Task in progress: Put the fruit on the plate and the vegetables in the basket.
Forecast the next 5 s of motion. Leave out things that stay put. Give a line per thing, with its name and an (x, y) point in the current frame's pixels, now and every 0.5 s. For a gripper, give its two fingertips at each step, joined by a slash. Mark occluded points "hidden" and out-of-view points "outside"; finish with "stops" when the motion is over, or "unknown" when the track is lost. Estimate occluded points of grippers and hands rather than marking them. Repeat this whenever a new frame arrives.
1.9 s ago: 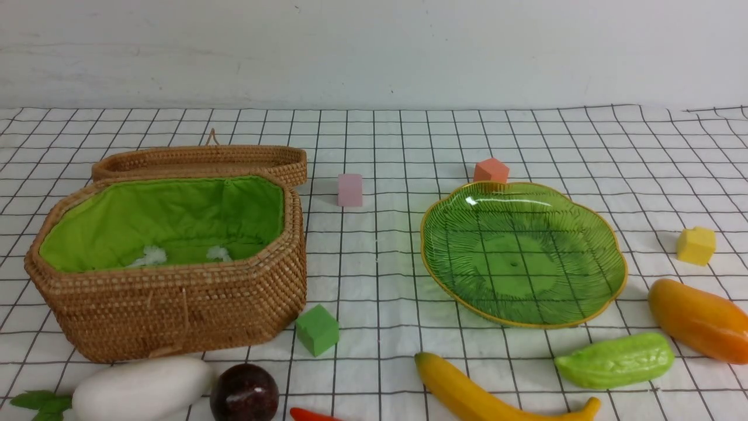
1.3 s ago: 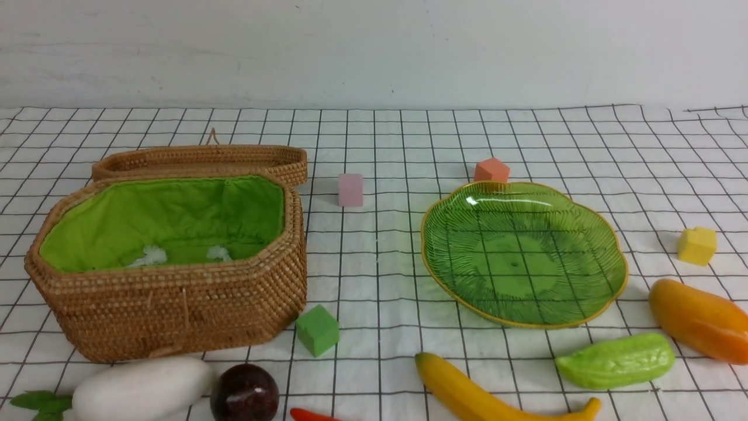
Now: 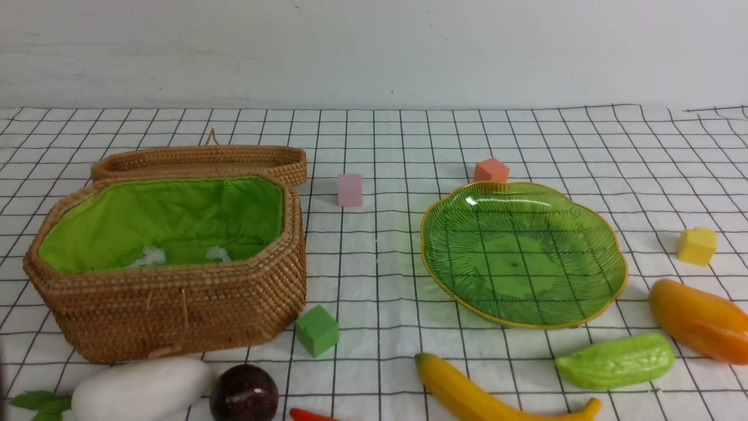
white radish: (138, 389) (138, 389) (138, 389) (137, 394) (133, 395) (129, 299) (163, 249) (189, 262) stops
robot's left gripper: outside (25, 355)/(63, 372) (79, 338)/(115, 401) (124, 373)/outside (104, 395)/outside (16, 200)/(34, 230) (102, 161)/(140, 212) outside (272, 385)/(317, 416) outside (410, 408)/outside

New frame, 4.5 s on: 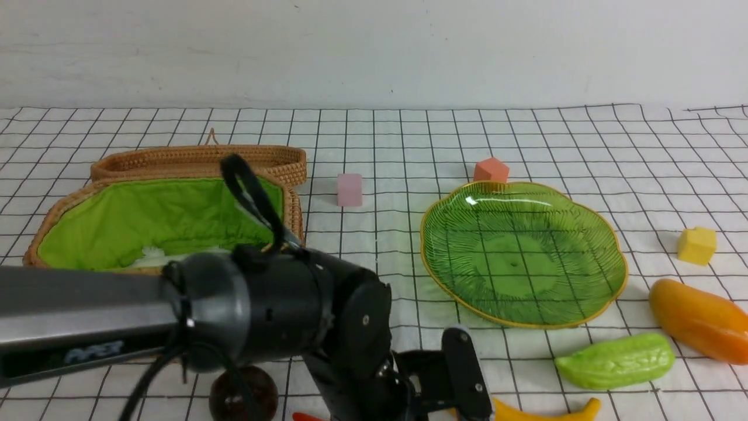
orange carrot with leaves: (339, 420) hidden (166, 171) (189, 261) (196, 272) stops
robot's left gripper: outside (410, 408)/outside (160, 110)/(194, 144) (138, 149)/(189, 197) outside outside outside outside outside stops

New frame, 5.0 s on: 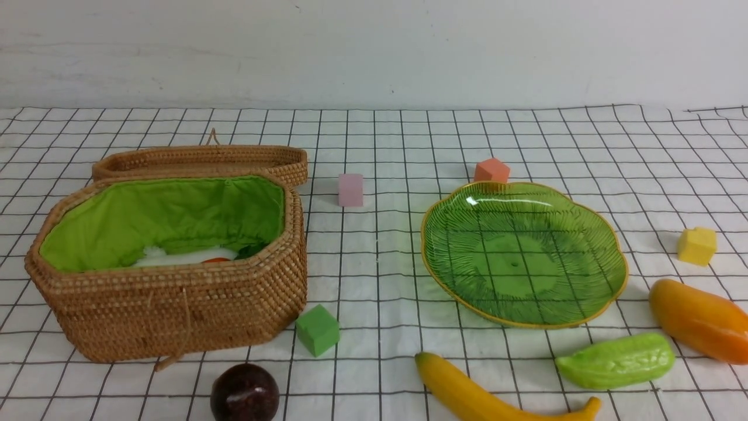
orange mango: (702, 320) (702, 320) (702, 320) (702, 320) (702, 320) (718, 330) (671, 266) (557, 240) (561, 255) stops
robot's right gripper: outside outside outside outside (706, 308)/outside (682, 352)/(729, 337) (637, 213)/(690, 215) (524, 269)/(576, 264) (642, 349)/(658, 299) (638, 390)/(635, 332) (644, 400)/(641, 357)

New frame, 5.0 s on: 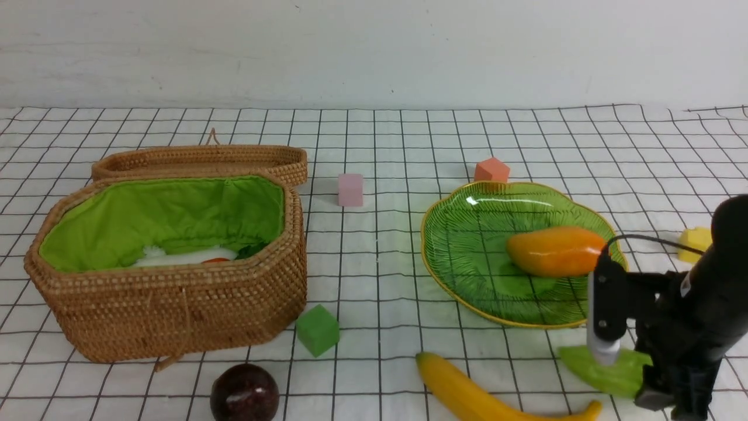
green gourd: (617, 372) (509, 305) (362, 263) (235, 226) stops
dark purple mangosteen: (244, 394) (244, 394) (244, 394) (247, 394) (264, 394) (281, 393) (356, 340) (481, 241) (462, 226) (485, 210) (493, 217)
yellow banana: (496, 401) (496, 401) (496, 401) (496, 401) (496, 401) (496, 401) (496, 401) (496, 401) (496, 401) (496, 401) (481, 320)
robot's right gripper: (644, 408)/(639, 365) (433, 216)/(445, 171) (161, 189)/(188, 158) (224, 192)/(268, 145) (208, 388)/(245, 312) outside/(260, 368) (394, 254)/(418, 204) (489, 219)/(529, 203) (523, 170)/(573, 151) outside/(526, 410) (482, 388)/(494, 363)

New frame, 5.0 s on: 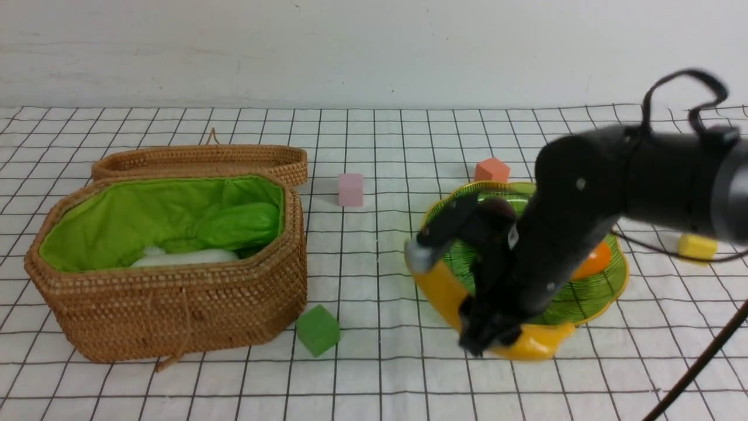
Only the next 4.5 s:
yellow banana: (480, 315) (501, 234) (499, 261) (499, 269) stops
robot's right gripper: (473, 361)/(488, 337) (484, 280)/(512, 275) (499, 221)/(547, 206) outside outside outside outside outside stops

